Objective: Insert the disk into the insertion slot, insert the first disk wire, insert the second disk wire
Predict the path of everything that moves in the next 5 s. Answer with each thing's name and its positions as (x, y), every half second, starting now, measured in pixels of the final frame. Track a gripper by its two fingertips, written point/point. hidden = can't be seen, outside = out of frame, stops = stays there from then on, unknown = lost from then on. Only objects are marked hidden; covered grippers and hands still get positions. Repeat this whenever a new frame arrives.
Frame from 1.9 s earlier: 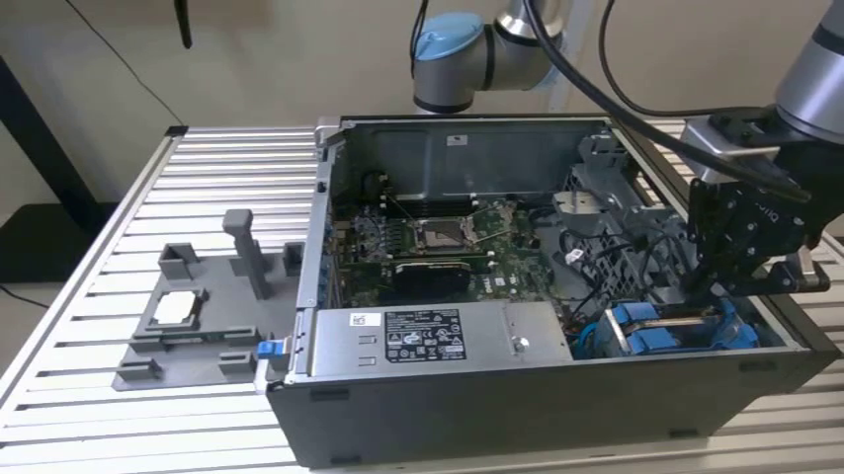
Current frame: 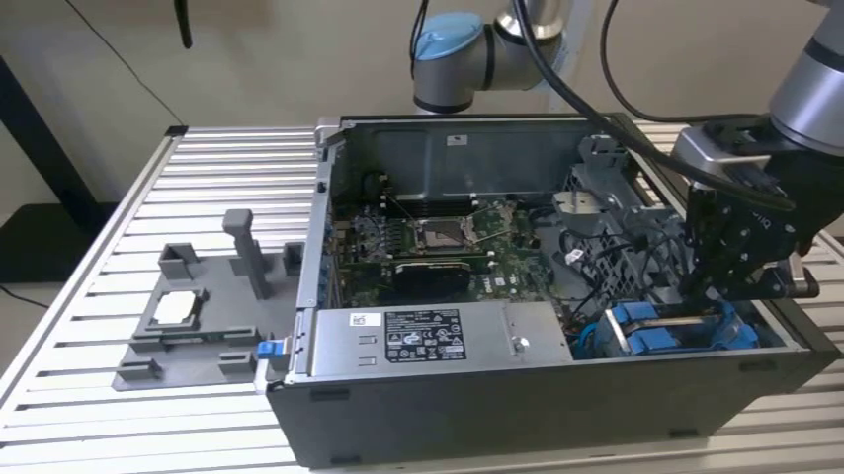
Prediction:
gripper: (688, 300)/(694, 308) (687, 300)/(693, 309) (689, 292)/(698, 307) (700, 276)/(711, 291) (710, 263)/(721, 277) (710, 262)/(721, 276) (704, 254)/(714, 268) (693, 240)/(703, 253) (695, 231)/(705, 244) (694, 226)/(704, 239) (686, 225)/(695, 238)

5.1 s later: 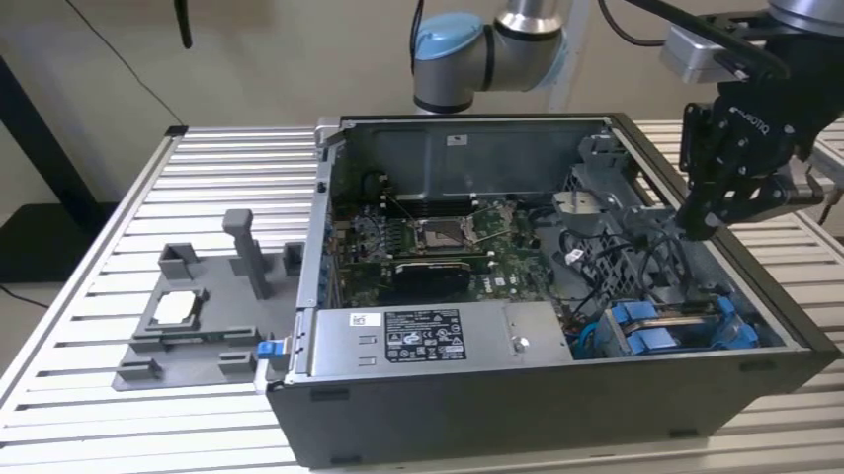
gripper: (684, 225)/(693, 238) (676, 225)/(685, 238) (667, 224)/(676, 237) (658, 224)/(667, 237) (653, 224)/(662, 237) (648, 227)/(657, 239) (641, 227)/(650, 239) (637, 229)/(646, 241) (635, 231)/(644, 242) (633, 233)/(642, 244) (629, 234)/(638, 245)

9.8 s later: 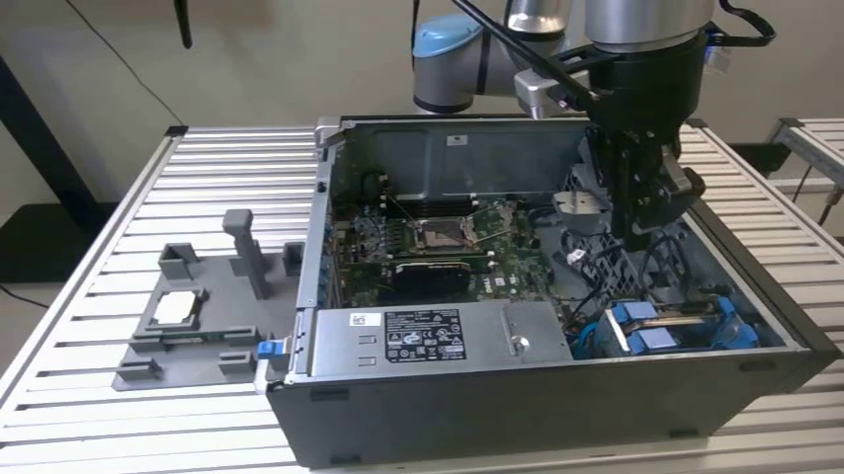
gripper: (624, 238)/(632, 246) (622, 236)/(634, 249) (621, 239)/(633, 251) (622, 239)/(634, 252) (627, 244)/(630, 248) (628, 246)/(631, 250) (635, 258)/(639, 262) (642, 268)/(646, 272) (635, 260)/(639, 264) stops

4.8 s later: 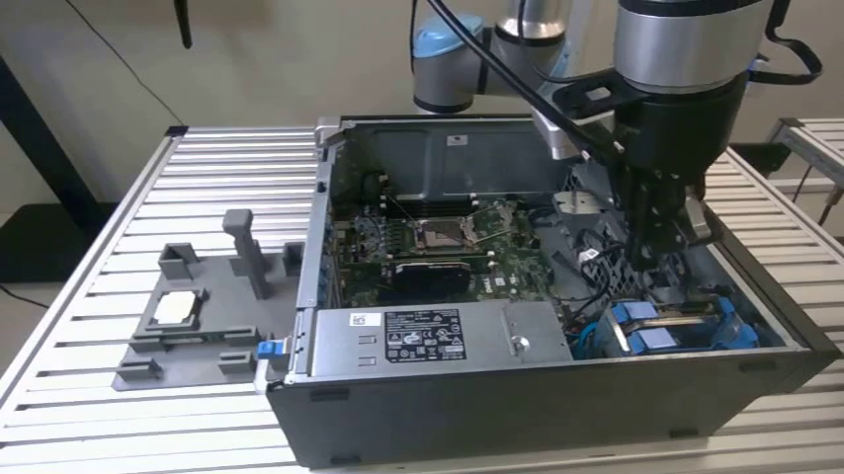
black disk cable with white tag: (599, 252) (600, 252) (603, 253) (606, 255) (609, 256) (613, 258) (616, 259) stops
gripper: (637, 260)/(640, 265) (639, 262)/(643, 267) (644, 264)/(647, 269) (649, 265)/(652, 271) (655, 269)/(658, 274) (662, 274)/(666, 279) (671, 280)/(674, 285) (679, 284)/(683, 289) stops

